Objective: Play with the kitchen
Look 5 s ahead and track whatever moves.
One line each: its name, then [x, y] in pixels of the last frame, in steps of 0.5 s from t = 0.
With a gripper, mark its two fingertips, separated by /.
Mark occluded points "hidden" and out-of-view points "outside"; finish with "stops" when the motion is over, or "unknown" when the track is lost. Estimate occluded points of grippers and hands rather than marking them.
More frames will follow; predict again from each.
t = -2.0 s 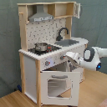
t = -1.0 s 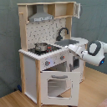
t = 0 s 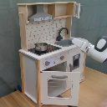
gripper: [70, 39]/[73, 41] [74, 30]/[76, 33] [77, 24]/[79, 27] [79, 20]/[81, 25] [82, 16]/[83, 22] [86, 12]/[86, 19] [92, 8]/[90, 17] [98, 5]/[96, 15] [103, 4]/[100, 14] [105, 4]/[103, 15] outside/[105, 16]

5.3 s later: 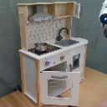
white toy microwave door: [77, 10] [77, 10] [77, 10] [77, 10] [77, 10] [77, 10] [77, 10] [75, 10] [73, 10] [71, 10] [69, 10]
gripper: outside/[105, 17] [105, 9]/[105, 14] [105, 10]/[105, 10] [101, 8]/[101, 8] [98, 7]/[98, 7] [95, 7]/[95, 7] [88, 10]/[88, 10] [82, 11]/[82, 11] [77, 10]/[77, 10] [73, 10]/[73, 10] [69, 11]/[69, 11]

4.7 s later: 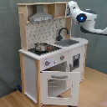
white toy microwave door: [70, 10] [68, 10] [66, 10] [65, 10] stops
gripper: [72, 11]/[72, 11] [68, 11]/[68, 11] [65, 10]/[65, 10] [62, 9]/[62, 9] [61, 3]/[63, 12] [61, 3]/[63, 12] [62, 3]/[63, 13] [63, 6]/[64, 16] [64, 11]/[66, 21] [63, 19]/[66, 26] [60, 26]/[65, 32]

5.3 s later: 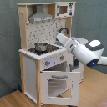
white toy oven door with window: [60, 88] [60, 88] [60, 88] [60, 88] [60, 88] [60, 88] [60, 88] [60, 88] [60, 88] [58, 86] [57, 84]
gripper: [58, 33]/[64, 37] [58, 46]/[65, 48] [61, 56]/[67, 56] [62, 65]/[68, 65] [62, 71]/[68, 72] [63, 73]/[68, 75] [64, 73]/[68, 77] [65, 73]/[69, 78] [67, 72]/[71, 78] [69, 70]/[73, 76] [67, 68]/[71, 74]

